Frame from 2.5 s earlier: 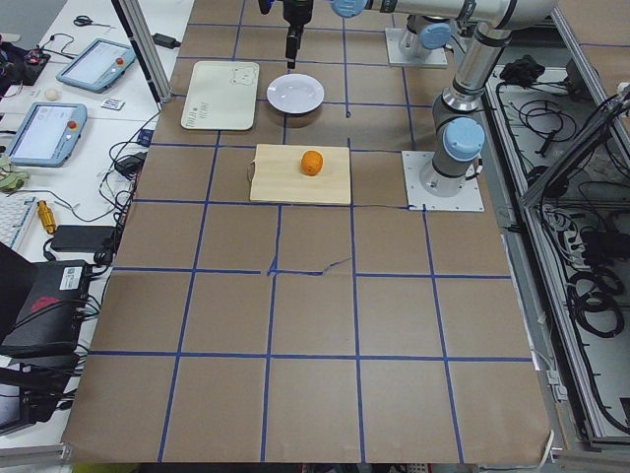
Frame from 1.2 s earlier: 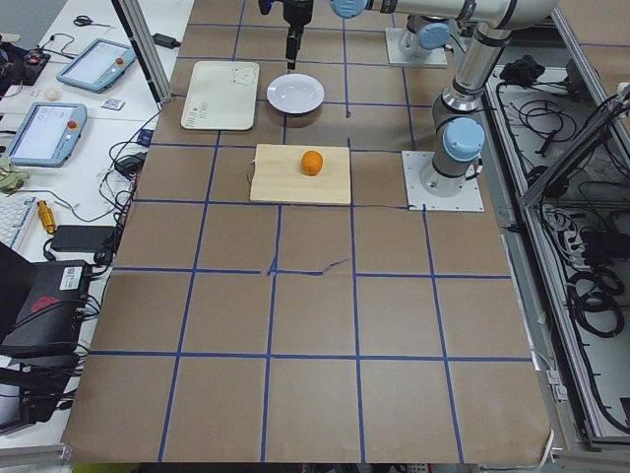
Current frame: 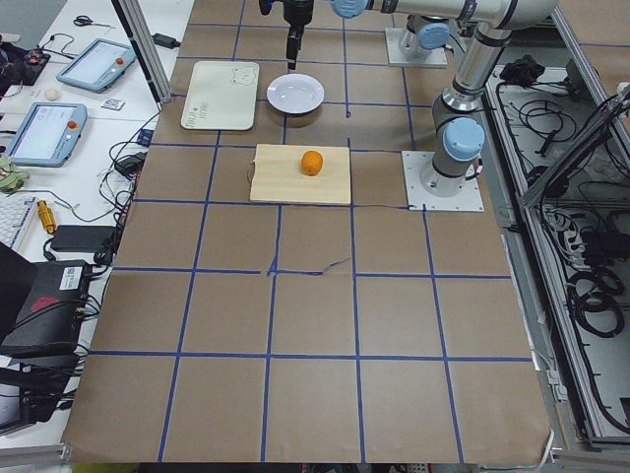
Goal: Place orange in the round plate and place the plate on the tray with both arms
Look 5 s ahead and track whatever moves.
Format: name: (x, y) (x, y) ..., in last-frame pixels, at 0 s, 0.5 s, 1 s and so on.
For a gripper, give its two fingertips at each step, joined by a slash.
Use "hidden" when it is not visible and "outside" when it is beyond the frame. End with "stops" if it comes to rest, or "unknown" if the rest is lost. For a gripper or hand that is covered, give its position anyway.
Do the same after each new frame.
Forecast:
orange: (312, 163) (312, 163) (312, 163) (312, 163) (307, 160) (303, 157) (301, 139) (303, 107) (304, 101) (305, 94) (305, 93)
robot's left gripper: (292, 69)/(297, 51) (294, 72)/(298, 54) (309, 113)/(311, 93) (317, 151)/(318, 132) (317, 167)/(318, 150) (312, 170)/(314, 156) (302, 150)/(304, 136) (309, 114)/(307, 100) (310, 101)/(307, 88) (306, 97)/(302, 80) (303, 81)/(300, 63)

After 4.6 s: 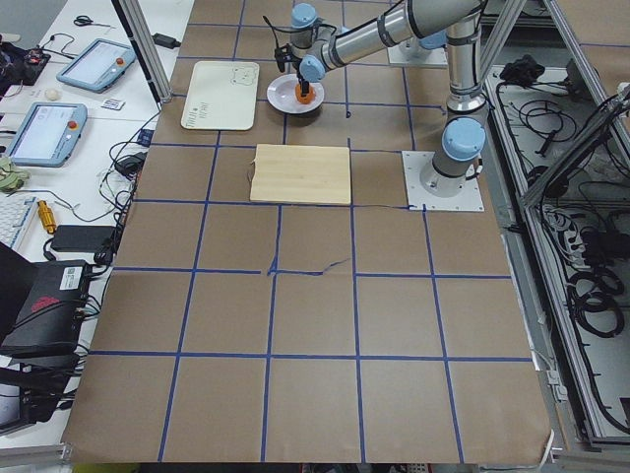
robot's left gripper: (305, 96)/(301, 78) (303, 78)/(301, 61) (314, 55)/(311, 37) (322, 48)/(321, 30) (306, 66)/(310, 48) (301, 67)/(303, 46) (301, 70)/(303, 50) stops
robot's right gripper: outside outside outside (293, 31)/(292, 24) (290, 61)/(290, 55) (297, 76)/(296, 71) (299, 84)/(300, 78) (300, 87)/(301, 82) (301, 88)/(301, 86) (299, 86)/(300, 85) (296, 83)/(296, 83)

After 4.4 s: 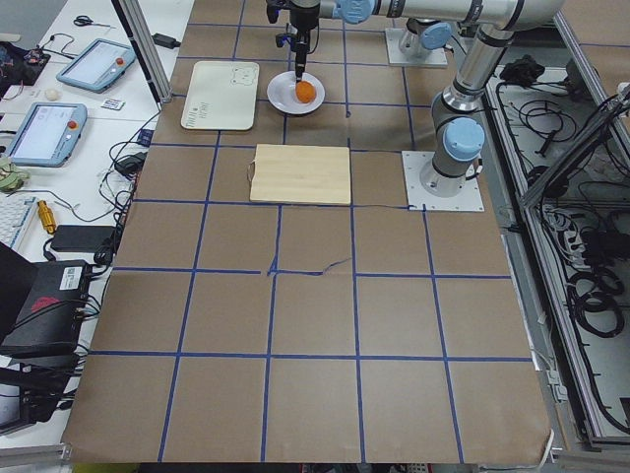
orange: (305, 92) (297, 92) (289, 92) (271, 92) (244, 94) (231, 97) (230, 101) (234, 96) stops
white round plate: (296, 93) (290, 89) (284, 86) (268, 86) (242, 88) (230, 91) stops
robot's right gripper: (300, 86)/(300, 85) (296, 84)/(296, 83) (292, 81)/(292, 80) (278, 70)/(278, 70) (247, 75)/(248, 75) (236, 81)/(237, 81) (236, 82)/(239, 81) (231, 60)/(237, 56) (251, 16)/(256, 5) outside outside

